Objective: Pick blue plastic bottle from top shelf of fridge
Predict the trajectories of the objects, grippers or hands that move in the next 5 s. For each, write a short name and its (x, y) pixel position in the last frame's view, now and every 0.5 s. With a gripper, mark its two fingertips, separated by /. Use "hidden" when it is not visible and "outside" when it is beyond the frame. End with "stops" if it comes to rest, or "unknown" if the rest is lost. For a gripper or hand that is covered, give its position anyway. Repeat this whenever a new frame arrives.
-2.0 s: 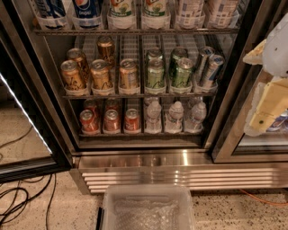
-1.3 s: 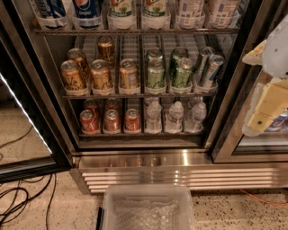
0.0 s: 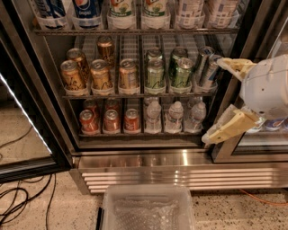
robot gripper with yellow fingers: (204, 140)/(218, 62) (194, 143)/(216, 64) (187, 141)/(216, 59) (182, 138)/(216, 59) (167, 130)/(218, 56) (167, 125)/(223, 57) (166, 121)/(228, 58) (167, 115)/(236, 57) (166, 110)/(236, 55) (166, 91)/(242, 42) (167, 80)/(246, 34)

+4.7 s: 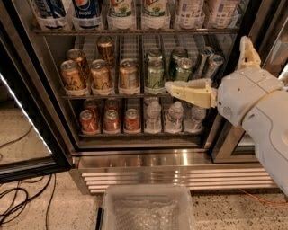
robot gripper with yellow fingers: (166, 85)/(244, 38) (167, 77)/(246, 32) (171, 67)/(252, 24) (170, 57)/(249, 16) (169, 46)/(237, 13) (171, 35)/(221, 12) (181, 22)/(209, 11) (183, 20)/(214, 9) (187, 19)/(226, 7) (195, 13)/(227, 5) (201, 7)/(233, 0)

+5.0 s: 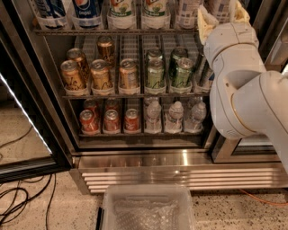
robot gripper with yellow fingers: (201, 7)/(233, 0) (203, 2)/(235, 0) (205, 0)/(237, 0) (207, 0)/(240, 0) (208, 0)/(241, 0) (209, 0)/(242, 0) (210, 0)/(242, 0) (209, 0)/(241, 0) stops

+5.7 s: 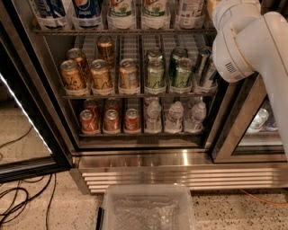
blue-labelled plastic tea bottle: hidden hidden hidden hidden hidden (248, 6) (207, 27) (174, 53) (246, 70) (273, 96) (284, 106)
robot gripper with yellow fingers: (209, 0)/(238, 0) (210, 0)/(240, 0) (212, 0)/(242, 0) (214, 0)/(244, 0) (224, 0)/(252, 0) (226, 14)/(255, 3) (185, 45)/(217, 26) (151, 77)/(185, 55) (217, 96)/(250, 74) (262, 116)/(278, 88) (285, 131)/(286, 97)

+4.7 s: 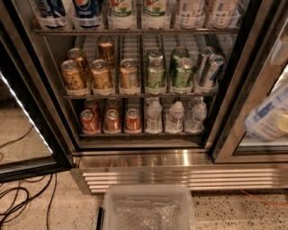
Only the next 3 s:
blue-labelled plastic tea bottle: (282, 104) (283, 109) (280, 116) (268, 117) (237, 106) (206, 96) (187, 96)
robot gripper with yellow fingers: (277, 122)/(286, 92) (285, 136)/(286, 98) (278, 143)/(286, 98) (260, 143)/(277, 96) (226, 137)/(246, 90) (192, 132)/(214, 84) (172, 135)/(194, 85)

